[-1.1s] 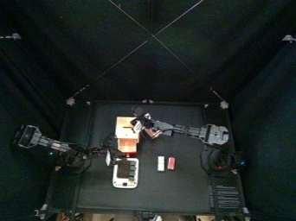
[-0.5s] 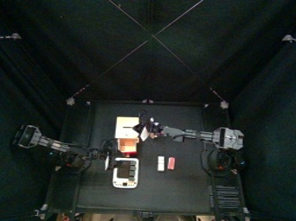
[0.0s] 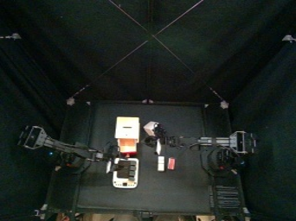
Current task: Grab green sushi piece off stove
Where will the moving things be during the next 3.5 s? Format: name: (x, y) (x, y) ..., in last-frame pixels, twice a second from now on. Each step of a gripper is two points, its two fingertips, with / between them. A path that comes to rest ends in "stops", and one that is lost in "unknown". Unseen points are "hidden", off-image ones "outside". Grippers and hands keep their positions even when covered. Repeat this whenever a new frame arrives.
robot's left gripper: (128, 158)/(126, 168) (134, 159)/(133, 169) (135, 157)/(134, 168) stops
robot's right gripper: (142, 143)/(142, 142) (162, 152)/(162, 151) stops

